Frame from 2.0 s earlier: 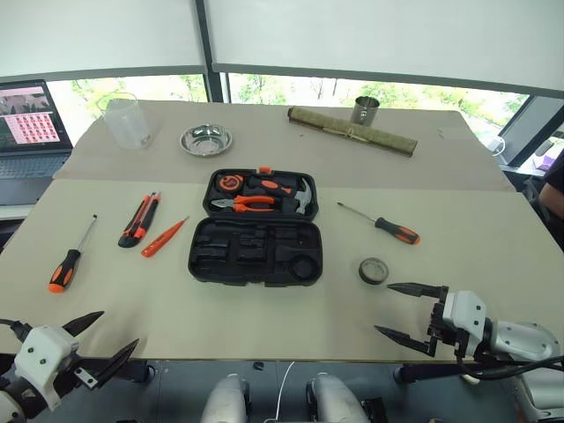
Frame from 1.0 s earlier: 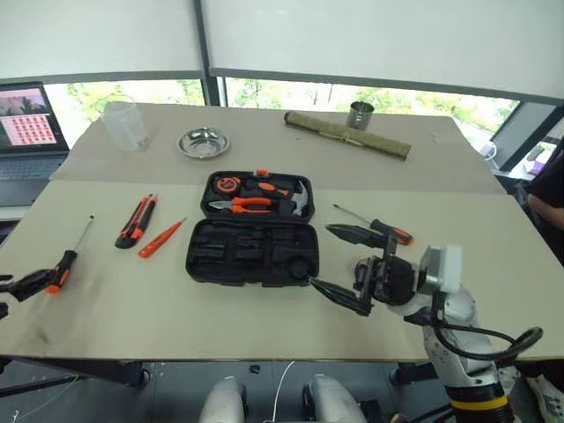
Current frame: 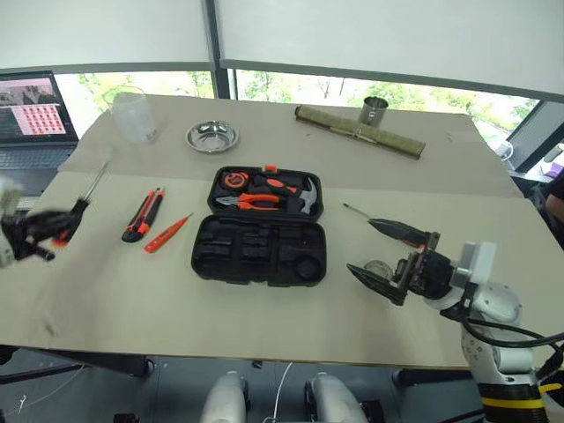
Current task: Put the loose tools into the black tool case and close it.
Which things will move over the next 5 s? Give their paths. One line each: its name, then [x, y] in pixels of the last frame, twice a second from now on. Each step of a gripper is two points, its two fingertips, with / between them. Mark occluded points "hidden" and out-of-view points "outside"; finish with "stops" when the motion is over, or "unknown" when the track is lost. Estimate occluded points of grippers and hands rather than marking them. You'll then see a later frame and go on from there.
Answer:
black and orange screwdriver: [80, 206] [227, 211] [256, 220] [250, 227] [251, 227] [252, 227] [254, 227] [256, 228] [256, 229] [254, 230] [251, 231]
left gripper: [63, 214]/[81, 216] [213, 209]/[217, 216] [245, 217]/[246, 225] [239, 222]/[241, 231] [241, 221]/[243, 231] [241, 217]/[243, 222] [253, 226]/[253, 230] [256, 225]/[256, 229] [250, 223]/[252, 230] [218, 226]/[228, 249] [187, 230]/[204, 267]
right gripper: [368, 220]/[346, 264] [380, 229]/[357, 271] [382, 236]/[358, 277] [379, 239]/[355, 279] [375, 240]/[352, 280] [368, 245]/[347, 284] [363, 247]/[344, 288] [362, 250]/[342, 292] [370, 250]/[349, 288] [426, 247]/[397, 275] [482, 244]/[445, 263]

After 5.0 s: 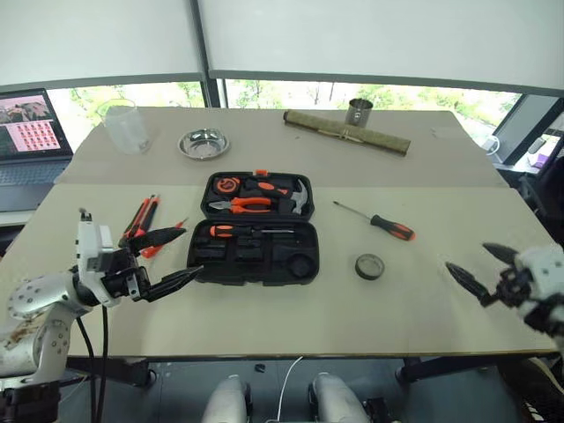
black tool case: [255, 228] [256, 229] [251, 229] [248, 230] [255, 227] [252, 228] [250, 228] [248, 228] stops
black and orange screwdriver: [251, 231] [252, 232] [247, 232] [244, 232] [250, 230] [248, 230] [246, 231] [243, 231] stops
black and orange screwdriver: [376, 220] [379, 221] [375, 204] [312, 207] [267, 235] [266, 237] [264, 238] [263, 239] stops
orange voltage tester pen: [163, 238] [163, 238] [158, 240] [154, 241] [160, 236] [159, 237] [157, 237] [155, 238] [153, 240] stops
orange and black utility knife: [139, 221] [139, 220] [133, 223] [129, 224] [136, 219] [134, 220] [131, 221] [129, 223] [127, 224] stops
left gripper: [187, 230]/[204, 267] [210, 243]/[223, 284] [192, 237]/[209, 275] [174, 241]/[195, 275] [160, 259]/[185, 290] [159, 257]/[184, 287] [157, 254]/[184, 284] [155, 253]/[182, 282] [156, 252]/[183, 280] [159, 245]/[188, 272] [124, 270]/[157, 287]
right gripper: [482, 244]/[445, 263] [416, 225]/[398, 242] [399, 205]/[389, 220] [331, 204]/[327, 218] [279, 231]/[277, 241] [274, 232]/[272, 243] [269, 234]/[267, 244] [264, 235]/[263, 245] [255, 237]/[253, 242] [249, 233]/[247, 238] [271, 227]/[266, 242]

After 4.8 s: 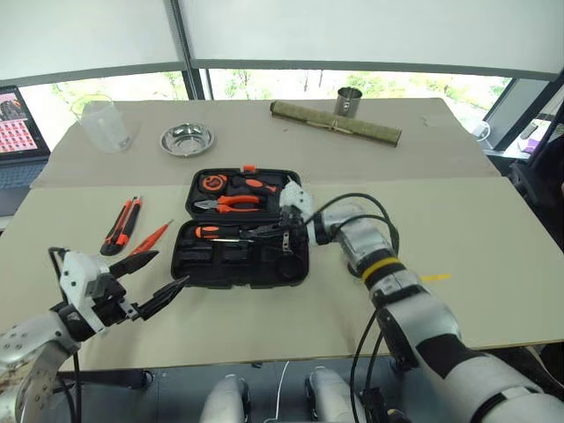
black tool case: [241, 229] [247, 228] [250, 227] [252, 226] stops
black and orange screwdriver: [237, 232] [243, 230] [246, 229] [248, 229] stops
black and orange screwdriver: [256, 241] [262, 240] [265, 240] [267, 240] stops
orange voltage tester pen: [148, 241] [154, 239] [157, 237] [159, 236] [165, 232] [201, 241] [218, 245] [228, 244] stops
orange and black utility knife: [122, 226] [128, 223] [132, 220] [135, 218] [136, 218] [138, 218] [139, 217] [140, 217] hidden [140, 217] [140, 217]
black tape roll: [361, 265] [366, 267] [369, 268] stops
left gripper: [159, 251]/[189, 276] [71, 298]/[110, 303] [99, 263]/[130, 269] [150, 231]/[170, 239] [161, 230]/[173, 236] [200, 236]/[204, 245] [216, 238]/[216, 249] [223, 237]/[221, 249] [225, 236]/[222, 249] [228, 234]/[226, 243] [231, 235]/[231, 240]
right gripper: [241, 232]/[240, 236] [316, 221]/[306, 251] [336, 209]/[323, 251] [330, 203]/[315, 245] [341, 210]/[325, 253] [350, 213]/[334, 257] [348, 218]/[333, 262] [345, 223]/[330, 268] [342, 226]/[327, 270] [342, 226]/[326, 268] [339, 225]/[323, 266]

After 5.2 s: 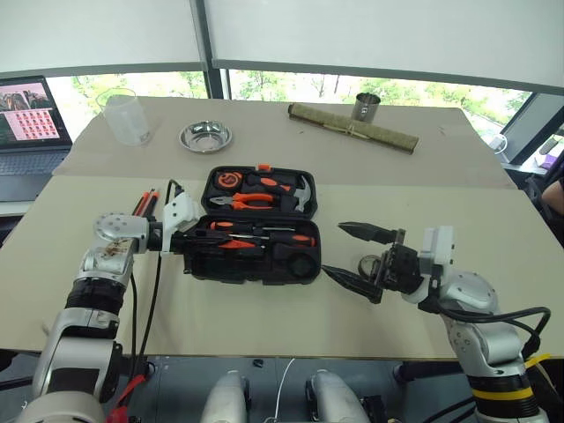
orange and black utility knife: [139, 217] [139, 218] [132, 221] [142, 218] [142, 217] [143, 215] [166, 211] [216, 242] [239, 262] [240, 268] [240, 269]
left gripper: [232, 237]/[232, 241] [233, 240]/[233, 244] [197, 237]/[200, 246] [42, 307]/[82, 303] [76, 232]/[116, 233] [129, 213]/[152, 215] [165, 207]/[178, 221] [216, 236]/[221, 255] [238, 254]/[240, 274] [238, 258]/[240, 278] [241, 252]/[242, 259]
right gripper: [337, 225]/[322, 265] [336, 226]/[320, 267] [342, 226]/[324, 266] [351, 229]/[334, 270] [336, 221]/[318, 264] [331, 216]/[313, 259] [338, 219]/[322, 261] [345, 220]/[327, 262] stops

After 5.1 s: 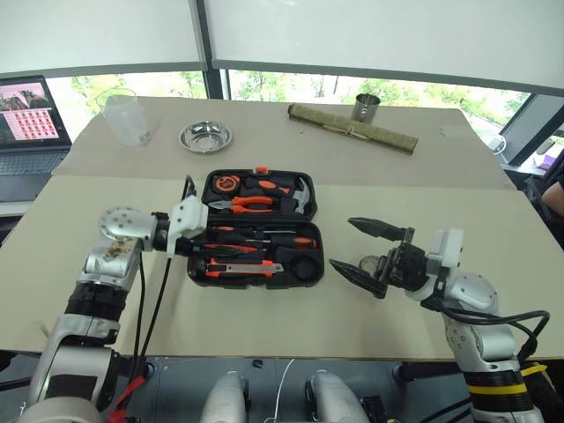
black tape roll: [373, 269] [375, 270] [376, 271] [373, 270] [373, 269] [369, 263] [339, 257] [310, 265] [307, 268] stops
left gripper: [242, 250]/[242, 254] [246, 261]/[246, 264] [242, 258]/[243, 268] [205, 243]/[211, 281] [210, 257]/[215, 304] [221, 260]/[225, 310] [218, 263]/[224, 311] [211, 259]/[220, 302] [203, 249]/[216, 286] [193, 231]/[207, 254] [195, 222]/[203, 231]
right gripper: [347, 219]/[329, 259] [348, 224]/[330, 263] [363, 232]/[343, 270] [413, 257]/[393, 293] [391, 262]/[382, 294] [365, 264]/[361, 282] [335, 261]/[328, 272] [303, 268]/[301, 289] [296, 266]/[306, 305] [312, 245]/[316, 270] [318, 234]/[321, 246]

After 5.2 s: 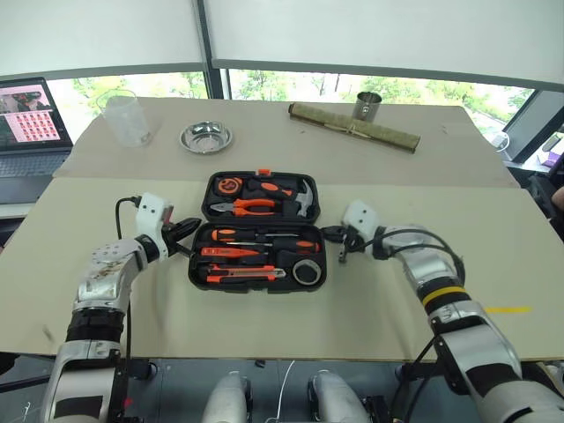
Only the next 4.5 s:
black tool case: [259, 232] [271, 245] [283, 261] [293, 270] [293, 270] [293, 270] [293, 275] [296, 286] [298, 297] [296, 298]
black and orange screwdriver: [254, 234] [264, 247] [275, 263] [284, 273] [284, 272] [285, 272] hidden hidden hidden hidden
black and orange screwdriver: [274, 245] [285, 258] [296, 274] [306, 284] [306, 283] [306, 283] hidden hidden hidden hidden
orange voltage tester pen: [233, 252] [244, 266] [255, 284] [264, 295] [264, 294] [264, 294] hidden hidden hidden hidden
orange and black utility knife: [242, 273] [254, 289] [267, 309] [276, 321] [276, 320] [276, 319] hidden hidden hidden hidden
black tape roll: [307, 272] [321, 287] [338, 305] [349, 316] [349, 316] [349, 316] hidden hidden hidden hidden
left gripper: [196, 219]/[202, 221] [196, 227]/[205, 232] [191, 238]/[205, 247] [193, 246]/[212, 257] [212, 239]/[222, 248] [231, 232]/[232, 240] [228, 238]/[231, 248] [219, 250]/[226, 266] [211, 261]/[221, 283] [224, 257]/[227, 266]
right gripper: [320, 230]/[323, 236] [343, 235]/[340, 243] [372, 241]/[361, 251] [389, 249]/[372, 259] [371, 241]/[362, 250] [353, 234]/[351, 241] [359, 237]/[357, 247] [377, 244]/[371, 260] [394, 251]/[384, 272] [376, 336]/[375, 343]

